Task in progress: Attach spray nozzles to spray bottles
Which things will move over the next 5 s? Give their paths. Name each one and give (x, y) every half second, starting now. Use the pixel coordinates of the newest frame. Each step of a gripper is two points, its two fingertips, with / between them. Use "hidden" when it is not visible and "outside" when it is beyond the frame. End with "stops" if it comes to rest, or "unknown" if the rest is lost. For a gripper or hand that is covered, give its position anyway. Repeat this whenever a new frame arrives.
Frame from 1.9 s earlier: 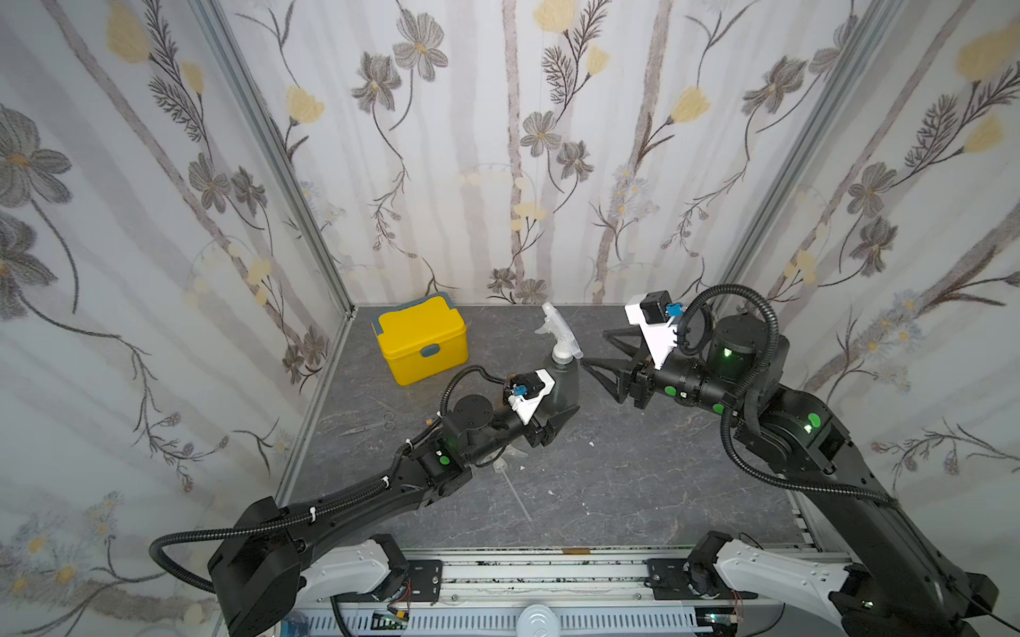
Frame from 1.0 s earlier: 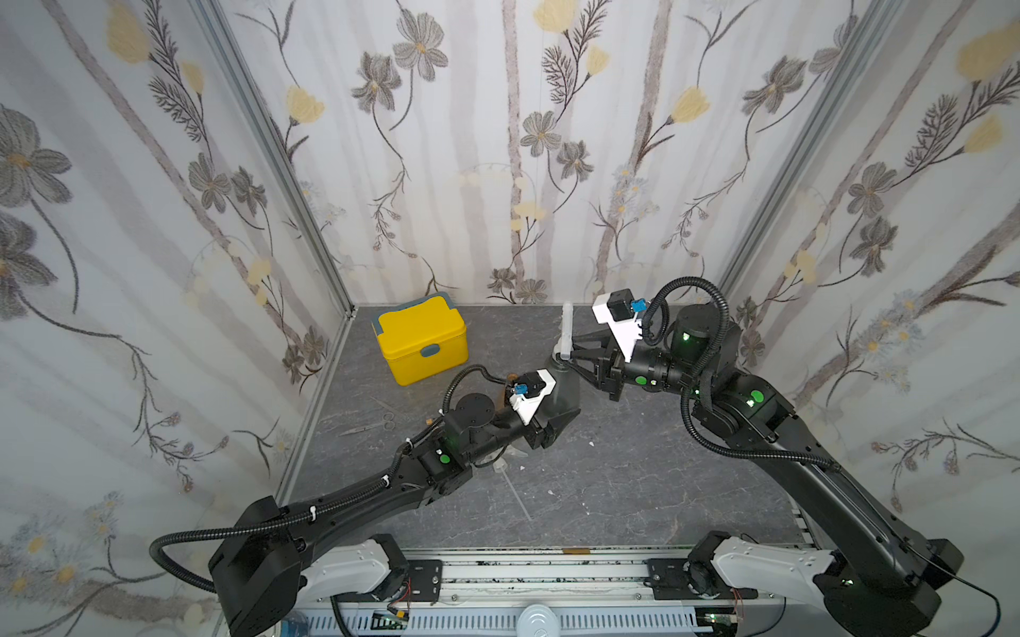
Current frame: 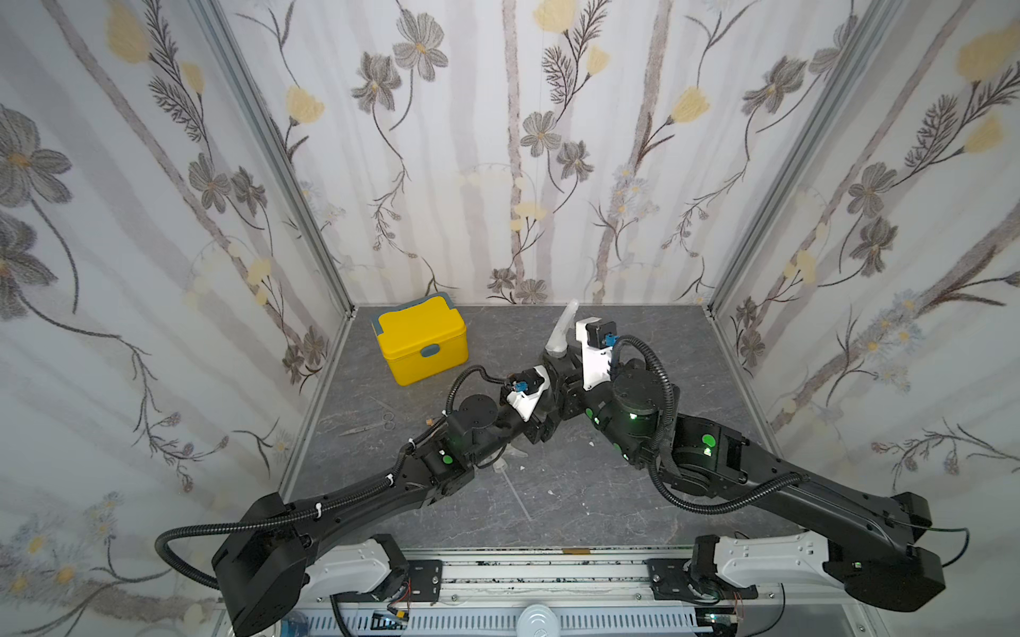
white spray nozzle with tube: (563, 330) (571, 336) (577, 340) (585, 342) (588, 346) (584, 345) (578, 343) (571, 340) (566, 339) (569, 345) (571, 349)
robot's left gripper: (547, 375)/(572, 401) (553, 376)/(576, 405) (565, 386)/(584, 419) (570, 393)/(587, 425) (569, 392)/(587, 424) (566, 389)/(585, 420) (560, 384)/(582, 413) (552, 381)/(575, 408) (551, 374)/(575, 402) (553, 378)/(576, 406) (560, 385)/(581, 416)
robot's right gripper: (544, 357)/(566, 349) (587, 377)/(611, 357) (582, 368)/(599, 331) (571, 362)/(579, 329) (577, 367)/(580, 354) (567, 357)/(577, 337) (559, 351)/(564, 343) (548, 346)/(560, 341) (542, 368)/(574, 349) (616, 350)/(629, 340) (574, 359)/(584, 346)

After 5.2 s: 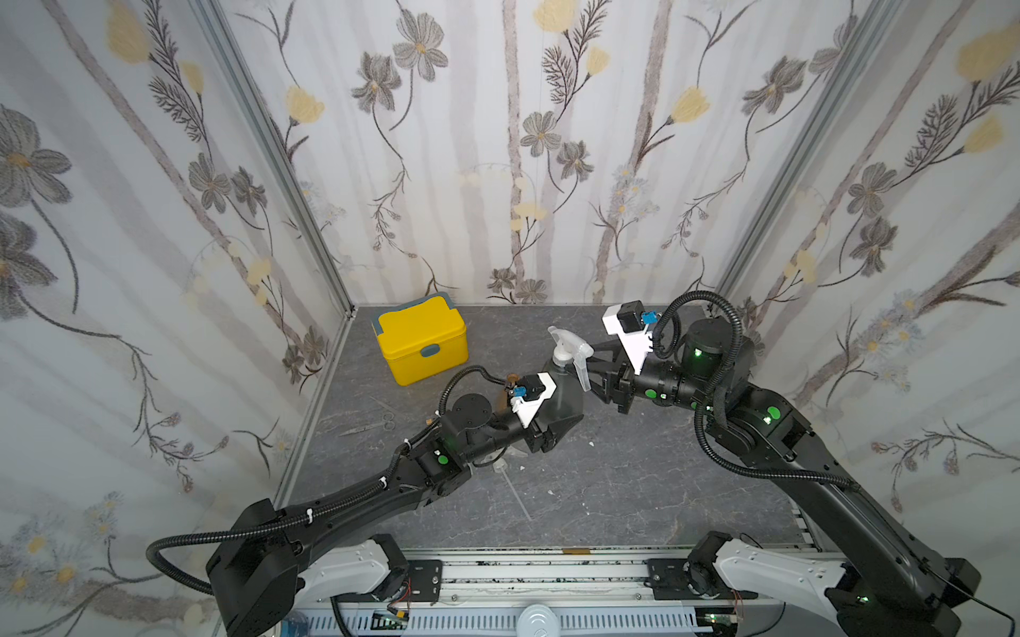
gray translucent spray bottle: (563, 390) (561, 389) (555, 381) (550, 376) (548, 374) (548, 374) (548, 376) (549, 375) (549, 374) (550, 373) (558, 365)
white spray nozzle with tube: (571, 349) (568, 345) (565, 336) (559, 327) (558, 325) (556, 325) (555, 328) (556, 327) (557, 325) (559, 323) (569, 325)
robot's left gripper: (561, 384)/(581, 416) (561, 384)/(581, 414) (549, 372)/(574, 396) (543, 367)/(570, 389) (541, 366)/(568, 388) (541, 366)/(568, 388) (540, 368)/(567, 390) (537, 366)/(564, 387) (538, 363)/(565, 385) (538, 365)/(566, 387) (535, 361)/(572, 392)
robot's right gripper: (566, 368)/(574, 354) (566, 368)/(579, 348) (590, 367)/(610, 347) (548, 340)/(565, 323) (534, 337)/(551, 324) (538, 334)/(548, 328) (539, 336)/(551, 333) (533, 337)/(557, 331) (546, 330)/(579, 319) (541, 330)/(555, 325) (551, 332)/(562, 327)

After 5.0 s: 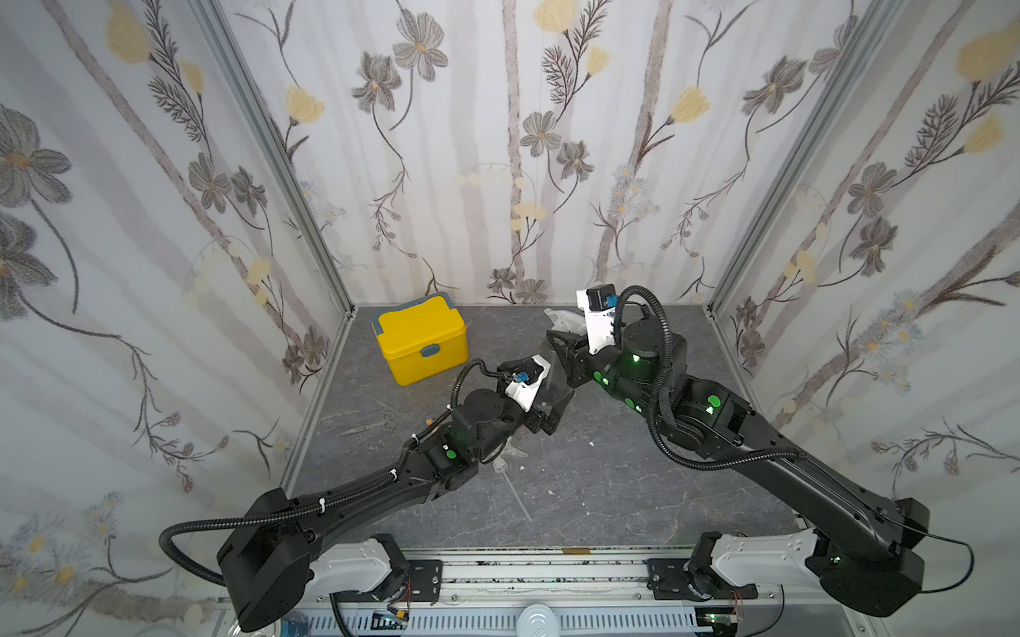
gray translucent spray bottle: (558, 365) (602, 311) (619, 337) (612, 349) (608, 356) (606, 360) (606, 360) (606, 360) (606, 360) (606, 360) hidden
white spray nozzle with tube: (569, 325) (626, 285) (635, 312) (628, 324) (624, 330) stops
robot's left gripper: (535, 361)/(572, 392) (523, 356)/(564, 384) (487, 344)/(534, 357) (482, 342)/(530, 354) (483, 340)/(530, 353) (477, 338)/(526, 350) (450, 333)/(499, 332) (449, 334)/(497, 333) (456, 334)/(504, 335) (461, 334)/(507, 337) (470, 333)/(516, 340)
robot's right gripper: (551, 332)/(562, 327) (613, 274)/(627, 274) (627, 308)/(638, 309) (611, 325)/(623, 326) (610, 329)/(634, 332) (623, 305)/(648, 307) (553, 403)/(574, 395) (550, 372)/(579, 365) (541, 362)/(565, 356) (543, 367)/(561, 362) (550, 349)/(569, 344)

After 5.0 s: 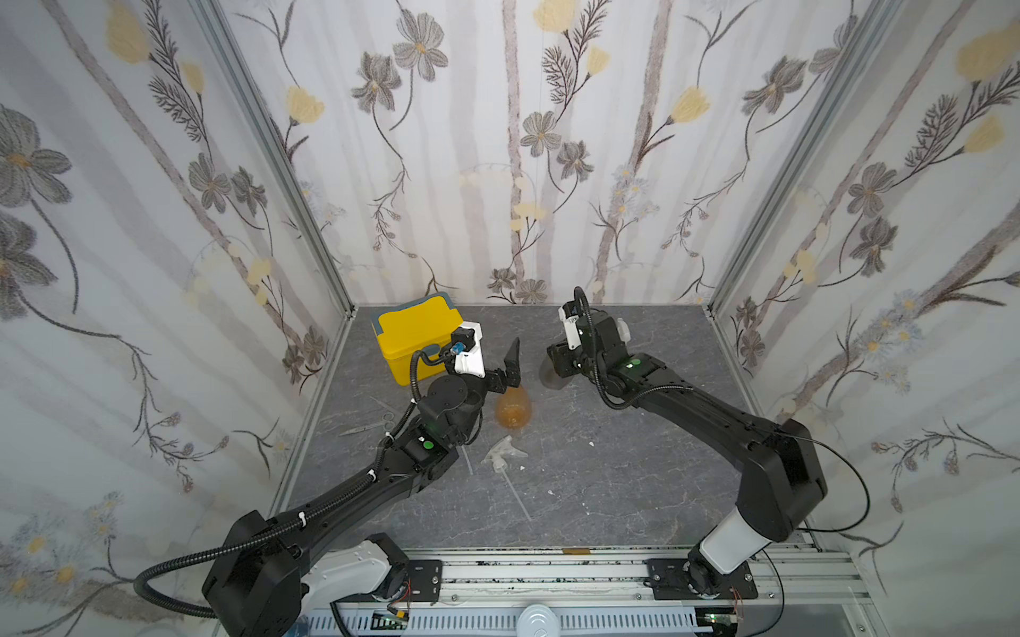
gray translucent spray bottle: (556, 368) (591, 352) (567, 373) (553, 390) (553, 392) (550, 384) (524, 356) (486, 335) stops
white spray nozzle with tube: (507, 465) (507, 465) (507, 465) (507, 465) (507, 465) (507, 465) (507, 465) (507, 465) (515, 464) (537, 463) (561, 457)
robot's left gripper: (470, 333)/(516, 340) (531, 359)/(567, 394) (543, 371)/(575, 411) (544, 374)/(573, 412) (547, 378)/(571, 410) (548, 379)/(571, 410) (508, 349)/(541, 369) (473, 337)/(510, 347) stops
robot's right gripper: (550, 349)/(568, 344) (591, 330)/(612, 324) (565, 353)/(582, 344) (557, 365)/(572, 355) (557, 371)/(571, 361) (557, 371)/(577, 358) (591, 362)/(607, 355) (530, 477)/(546, 465) (511, 502)/(523, 493) (529, 491)/(530, 490) (587, 480)/(588, 480)

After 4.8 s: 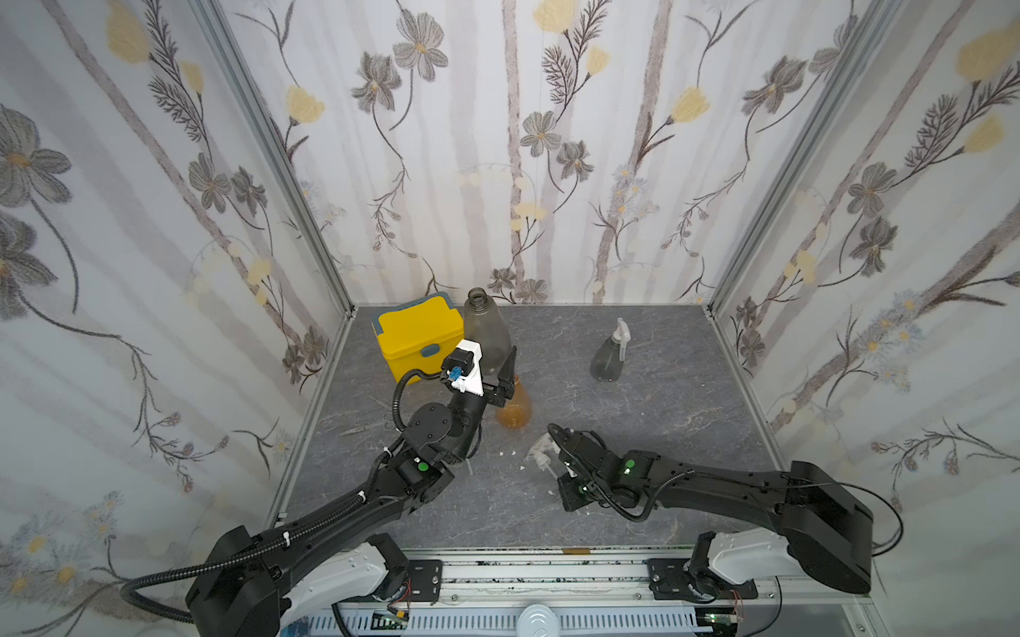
gray translucent spray bottle: (488, 336) (497, 340) (505, 344) (512, 347) (517, 350) (517, 352) (520, 355) (528, 363) (535, 371) (542, 378) (542, 379)
white spray nozzle with tube: (550, 462) (577, 451) (593, 440) (592, 429) (592, 415) (592, 398) (591, 378) (583, 349) (574, 320) (566, 300) (561, 317)
robot's left gripper: (475, 338)/(512, 348) (486, 341)/(522, 354) (495, 344)/(530, 359) (505, 348)/(538, 365) (507, 349)/(540, 367) (507, 349)/(540, 367) (512, 356)/(544, 377) (531, 368)/(560, 395) stops
robot's right gripper: (562, 490)/(563, 489) (593, 471)/(598, 471) (587, 433)/(600, 434) (584, 436)/(597, 436) (580, 444)/(594, 443) (580, 434)/(590, 434) (583, 362)/(592, 361) (603, 254)/(614, 245) (569, 268)/(580, 259) (546, 326)/(555, 316) (541, 339)/(552, 327)

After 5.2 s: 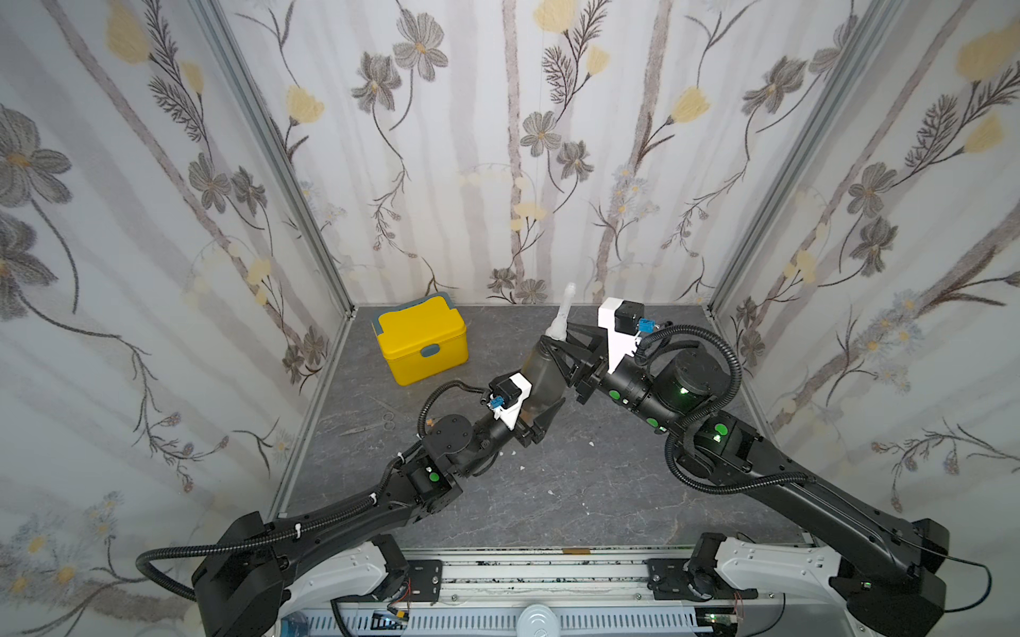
gray translucent spray bottle: (542, 379) (541, 379) (541, 379) (540, 379) (542, 380) (553, 388) (561, 393) stops
white spray nozzle with tube: (559, 323) (557, 323) (555, 322) (554, 323) (558, 326) (573, 331) (585, 336) (586, 342) (588, 348) (588, 353) (588, 356)
robot's left gripper: (533, 370)/(562, 397) (533, 371)/(562, 398) (534, 371)/(562, 398) (534, 371)/(562, 398) (534, 371)/(563, 399) (550, 378)/(574, 412) (557, 384)/(579, 419) (556, 384)/(578, 417) (556, 384)/(578, 417) stops
robot's right gripper: (541, 338)/(554, 325) (542, 340)/(555, 325) (543, 343)/(559, 327) (543, 346)/(560, 331) (563, 363)/(579, 346) (590, 338)/(614, 302) (580, 345)/(586, 309) (585, 349)/(585, 334) (578, 337)/(579, 330) stops

